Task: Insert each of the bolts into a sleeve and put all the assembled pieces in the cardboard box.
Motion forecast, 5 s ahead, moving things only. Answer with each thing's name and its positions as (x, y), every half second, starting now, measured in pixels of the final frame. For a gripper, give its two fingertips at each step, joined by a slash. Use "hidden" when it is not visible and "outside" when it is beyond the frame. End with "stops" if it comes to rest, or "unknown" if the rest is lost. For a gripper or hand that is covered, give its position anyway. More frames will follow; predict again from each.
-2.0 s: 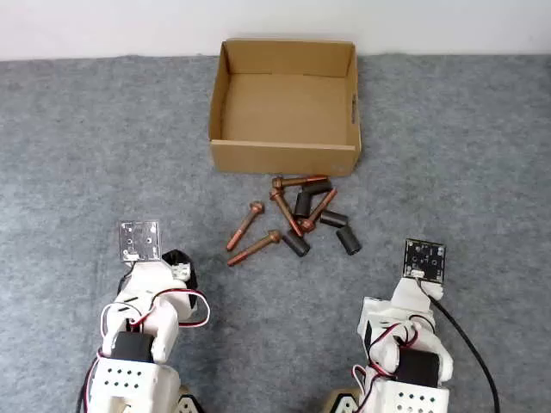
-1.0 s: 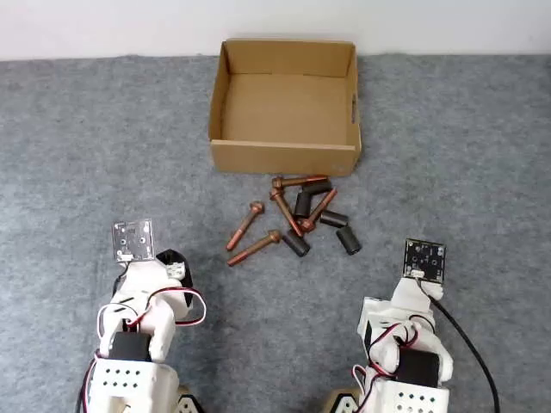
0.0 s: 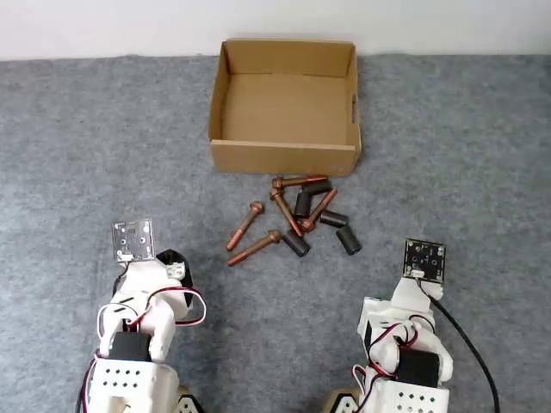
black cylindrical sleeve: (348, 240) (348, 240) (348, 240) (348, 240) (348, 240) (348, 240) (348, 240) (349, 239) (355, 239) (360, 239) hidden
left gripper: (166, 251)/(173, 251) (168, 251)/(175, 251) (177, 252)/(184, 252) (188, 253)/(195, 254) (188, 253)/(195, 254) (188, 253)/(195, 254) (188, 253)/(195, 254) (188, 253)/(195, 254) (194, 254)/(201, 255) (205, 252)/(214, 254) (220, 244)/(231, 249)
right gripper: (381, 301)/(389, 302) (381, 301)/(389, 302) (381, 294)/(389, 294) (382, 258)/(391, 257) (391, 231)/(402, 229) (353, 237)/(374, 229) (340, 245)/(364, 235) (341, 242)/(358, 234) (347, 241)/(364, 234) (360, 248)/(377, 241) (379, 265)/(397, 260)

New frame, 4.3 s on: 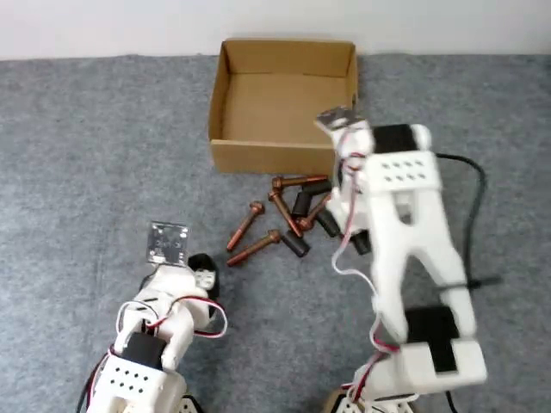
black cylindrical sleeve: (360, 239) hidden hidden hidden hidden hidden hidden hidden hidden (336, 263) (293, 272)
copper-coloured bolt: (255, 248) (255, 248) (255, 248) (255, 248) (255, 248) (255, 248) (250, 244) (229, 263) (217, 264) (209, 246) (205, 239)
left gripper: (199, 256)/(207, 256) (214, 247)/(224, 251) (229, 239)/(241, 246) (244, 231)/(258, 240) (252, 234)/(268, 246) (258, 237)/(270, 248) (254, 234)/(263, 244) (235, 246)/(246, 254) (217, 248)/(231, 253) (201, 235)/(220, 240) (191, 226)/(213, 230)
right gripper: (352, 241)/(369, 234) (372, 258)/(389, 252) (391, 275)/(409, 271) (411, 293)/(429, 289) (411, 293)/(429, 289) (411, 293)/(429, 289) (413, 291)/(431, 289) (422, 285)/(440, 286) (387, 267)/(409, 268) (323, 259)/(347, 257) (280, 270)/(304, 263)

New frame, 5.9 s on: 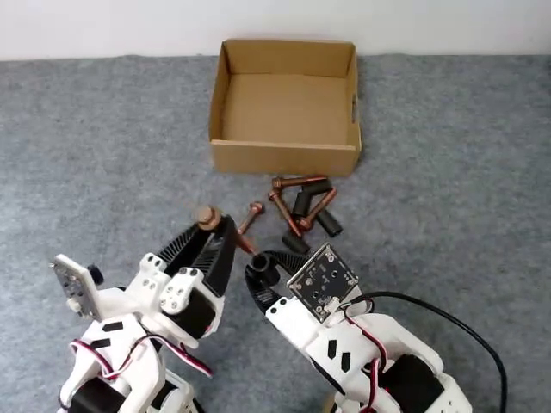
black cylindrical sleeve: (265, 268) (267, 270) (269, 273) (269, 277) (274, 276) hidden hidden hidden hidden hidden (322, 129)
copper-coloured bolt: (229, 234) (243, 246) (254, 258) (261, 272) (273, 275) hidden hidden (325, 112) hidden hidden (322, 132)
left gripper: (203, 221)/(229, 218) (220, 233)/(245, 232) (229, 244)/(260, 247) (237, 250)/(267, 260) (216, 238)/(233, 245) (182, 241)/(192, 243) (156, 262)/(163, 262) stops
right gripper: (251, 270)/(274, 256) (253, 273)/(273, 256) (255, 276)/(275, 259) (256, 279)/(275, 262) (261, 277)/(282, 259) (286, 230)/(306, 218) (319, 155)/(339, 152) (319, 112)/(337, 112) (313, 126)/(331, 125) (312, 126)/(334, 125) (317, 116)/(341, 114)

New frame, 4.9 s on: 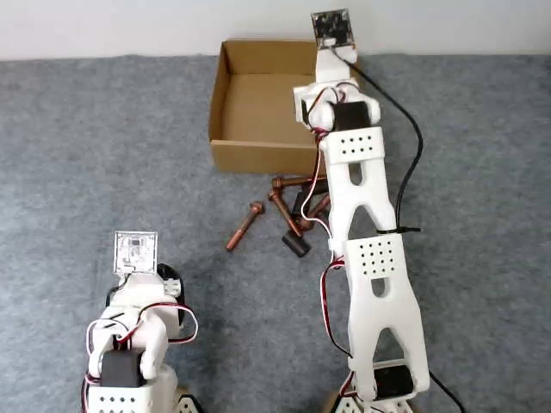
left gripper: (158, 265)/(164, 266) (158, 265)/(164, 266) (158, 265)/(164, 266) (158, 265)/(164, 266) (158, 265)/(164, 266) (158, 265)/(164, 266) (158, 259)/(164, 260) (150, 250)/(158, 252) (153, 238)/(162, 240) (174, 223)/(186, 227) (220, 214)/(237, 224)
right gripper: (314, 115)/(338, 114) (326, 124)/(350, 120) (327, 160)/(350, 153) (322, 212)/(343, 200) (319, 227)/(339, 214) (322, 227)/(337, 218) (319, 224)/(334, 214) (349, 215)/(365, 208) (381, 220)/(399, 215) (405, 245)/(424, 244) (410, 250)/(429, 250)

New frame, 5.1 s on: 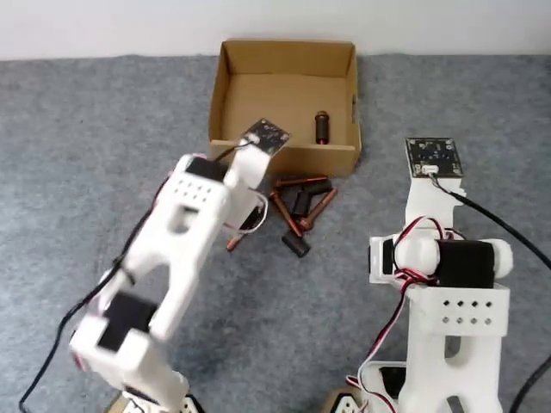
black cylindrical sleeve: hidden hidden hidden hidden (410, 264) (409, 255) (355, 247) (286, 254) (263, 261) (261, 257) (263, 257)
copper-coloured bolt: (245, 225) (245, 225) hidden hidden (241, 199) (226, 193) (206, 187) (209, 203) (233, 221) (238, 221) (241, 223)
left gripper: (230, 213)/(248, 224) (236, 217)/(255, 228) (241, 218)/(256, 226) (243, 204)/(254, 210) (241, 182)/(253, 187) (223, 176)/(239, 181) (191, 179)/(214, 180) (187, 191)/(214, 188) (211, 208)/(238, 205) (215, 206)/(240, 203) (217, 208)/(243, 205)
right gripper: (410, 250)/(429, 250) (417, 250)/(436, 251) (418, 250)/(437, 251) (411, 256)/(431, 256) (399, 264)/(421, 264) (395, 255)/(422, 257) (342, 248)/(367, 245) (273, 257)/(298, 248) (250, 265)/(273, 251) (247, 260)/(270, 245) (249, 260)/(272, 245)

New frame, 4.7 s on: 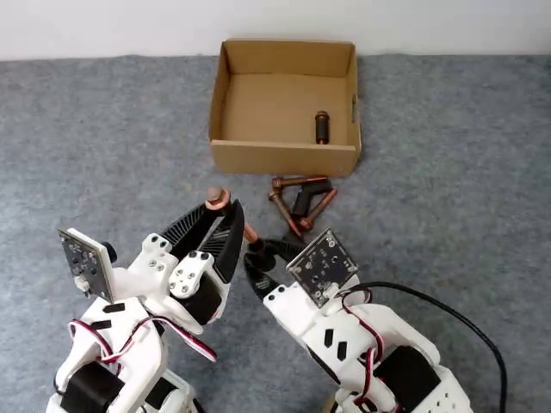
black cylindrical sleeve: (262, 256) (264, 257) (263, 259) (266, 257) (278, 249) (289, 240) (325, 150) hidden hidden hidden hidden
copper-coloured bolt: (236, 219) (244, 225) (255, 246) (266, 256) (278, 247) (289, 239) (325, 149) (316, 128) (310, 116) hidden hidden
left gripper: (212, 205)/(238, 201) (220, 210)/(247, 207) (235, 233)/(266, 240) (234, 242)/(264, 253) (208, 231)/(228, 238) (183, 219)/(192, 223) (142, 252)/(151, 253) (144, 261)/(152, 262) (145, 266)/(153, 267) stops
right gripper: (247, 259)/(270, 244) (250, 261)/(273, 245) (249, 263)/(272, 247) (253, 259)/(277, 244) (264, 247)/(289, 235) (275, 235)/(300, 226) (314, 151)/(337, 147) (309, 127)/(329, 125) (303, 121)/(322, 119) (299, 126)/(321, 121) (301, 136)/(325, 128)

